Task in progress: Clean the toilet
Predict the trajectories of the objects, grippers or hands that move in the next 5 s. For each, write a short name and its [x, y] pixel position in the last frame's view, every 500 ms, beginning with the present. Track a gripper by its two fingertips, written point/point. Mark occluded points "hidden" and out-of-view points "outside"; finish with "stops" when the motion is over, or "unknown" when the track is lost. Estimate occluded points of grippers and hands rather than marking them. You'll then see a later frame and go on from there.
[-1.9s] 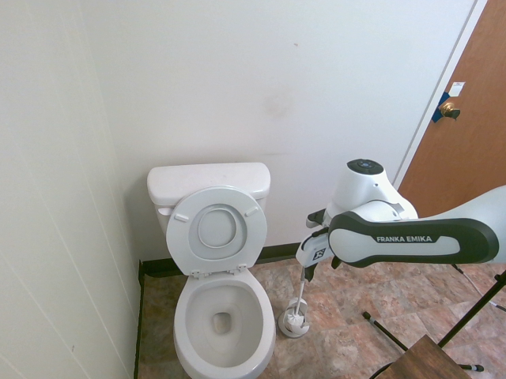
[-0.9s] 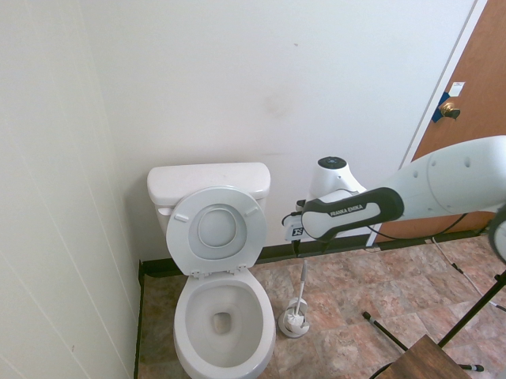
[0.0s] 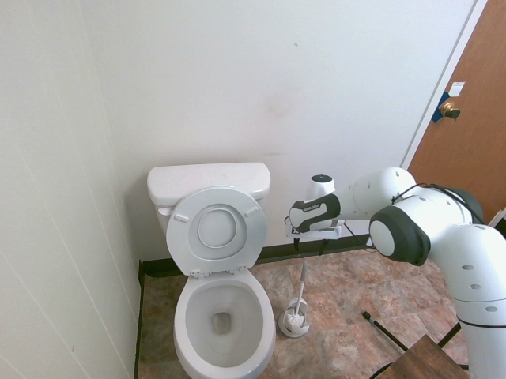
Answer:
white toilet brush: [298, 298] [298, 298] [298, 298] [298, 298] [298, 298] [298, 298] [298, 298] [298, 296] [302, 297] [307, 294] [312, 283]
robot gripper: [298, 256]/[320, 256] [297, 263]/[319, 264] [294, 271]/[316, 272] [291, 273]/[311, 274] [293, 274]/[310, 275] [298, 274]/[308, 275] [301, 273]/[305, 273] [302, 272]/[306, 272] [306, 274]/[310, 274] [313, 272]/[318, 272] [322, 257]/[327, 255]

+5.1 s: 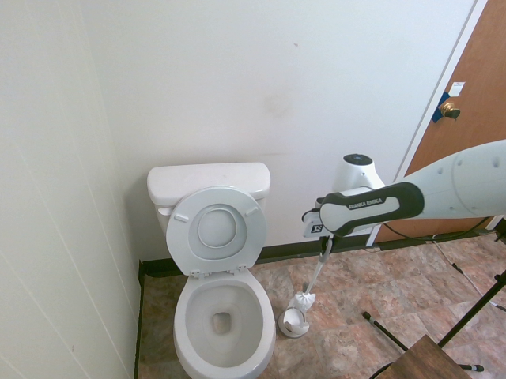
white toilet brush: [312, 281] [297, 271] [261, 280] [239, 288] [228, 294] [222, 298] [211, 301] [204, 308] [208, 318] [222, 324] [236, 324]
robot gripper: [323, 254]/[328, 253] [306, 247]/[312, 245] [271, 257]/[277, 254] [245, 267]/[252, 265] [231, 277]/[237, 275] [223, 282]/[228, 280] [209, 287]/[214, 286] [198, 296]/[204, 294] [201, 306]/[207, 304] [220, 310]/[225, 308] [238, 307]/[243, 305]

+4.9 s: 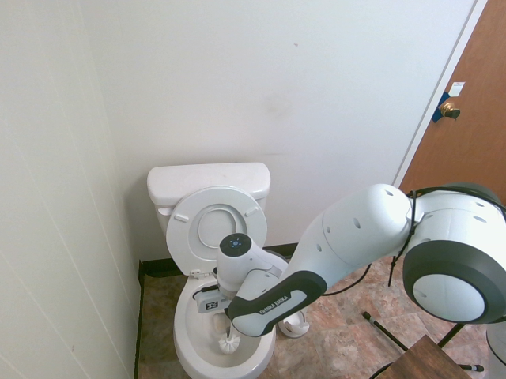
white toilet brush: [232, 329] [245, 311] [238, 304] [219, 299] [212, 302] [212, 299] [230, 277] [263, 262] [298, 253] [312, 257] [316, 265]
robot gripper: [233, 313]/[239, 311] [248, 292]/[254, 290] [239, 282]/[244, 281] [218, 280]/[224, 279] [210, 283]/[215, 283] [210, 277]/[216, 277] [231, 251]/[237, 250] [266, 234]/[273, 233] [303, 223]/[309, 223] [317, 230]/[323, 229] [321, 240]/[326, 239]

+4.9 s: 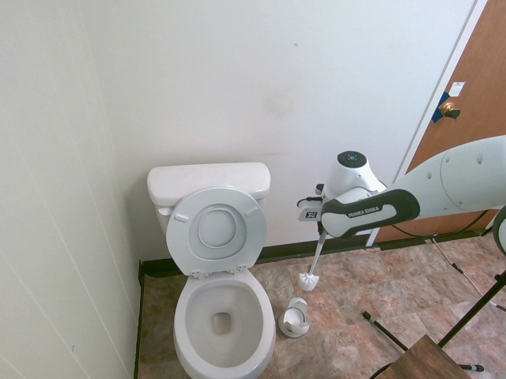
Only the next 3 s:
white toilet brush: [315, 263] [319, 282] [314, 289] [309, 295] [304, 302] stops
robot gripper: [320, 237]/[326, 236] [324, 257]/[329, 256] [319, 265]/[325, 264] [314, 272]/[320, 272] [309, 280]/[315, 280] [305, 281]/[311, 281] [303, 280]/[309, 280]

